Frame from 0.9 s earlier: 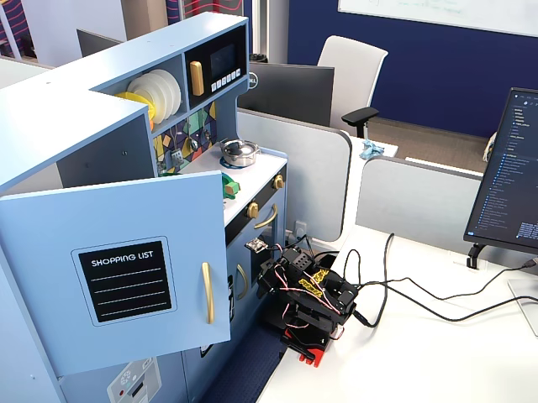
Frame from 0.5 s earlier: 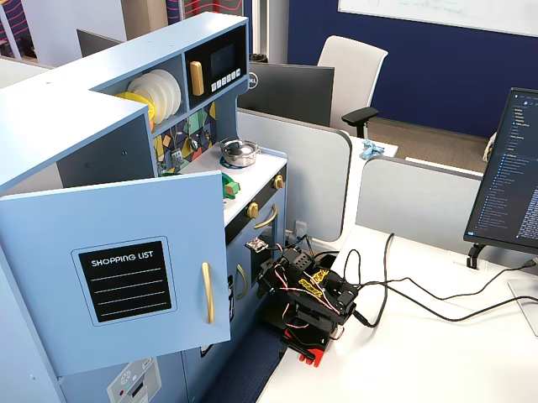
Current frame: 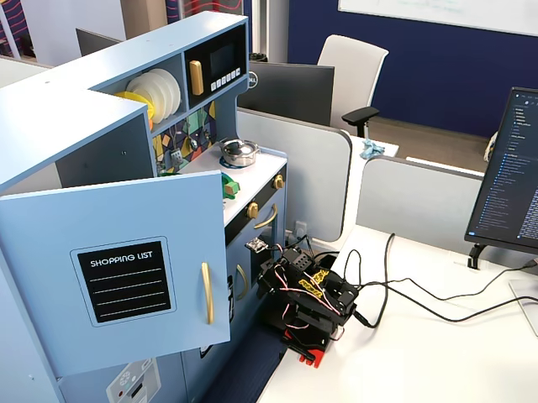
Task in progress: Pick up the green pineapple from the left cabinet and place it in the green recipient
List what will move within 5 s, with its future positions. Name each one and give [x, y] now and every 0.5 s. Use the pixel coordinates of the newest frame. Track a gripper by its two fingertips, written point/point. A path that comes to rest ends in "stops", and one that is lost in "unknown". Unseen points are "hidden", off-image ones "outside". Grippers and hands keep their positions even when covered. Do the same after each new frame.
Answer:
black robot gripper: [258, 297]/[261, 295] [253, 301]/[256, 299] [231, 291]/[234, 288] [209, 281]/[212, 276] [193, 282]/[196, 273] [177, 285]/[179, 270] [164, 288]/[166, 271] [154, 287]/[157, 269] [147, 283]/[151, 269] [147, 279]/[150, 269] [184, 265]/[187, 257]

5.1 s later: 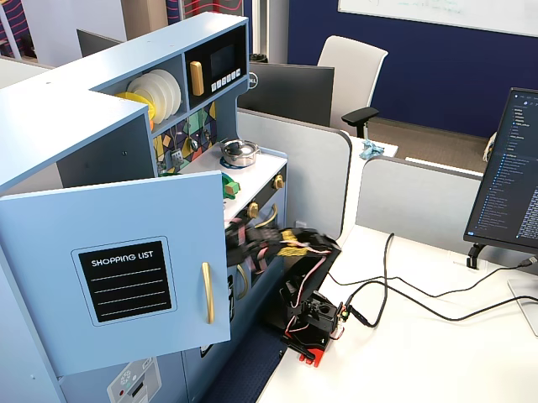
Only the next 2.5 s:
black robot gripper: [193, 262]/[197, 254] [201, 218]/[205, 211] [177, 176]/[183, 170] [169, 181]/[177, 175] [180, 187]/[191, 176] [214, 246]/[221, 239]

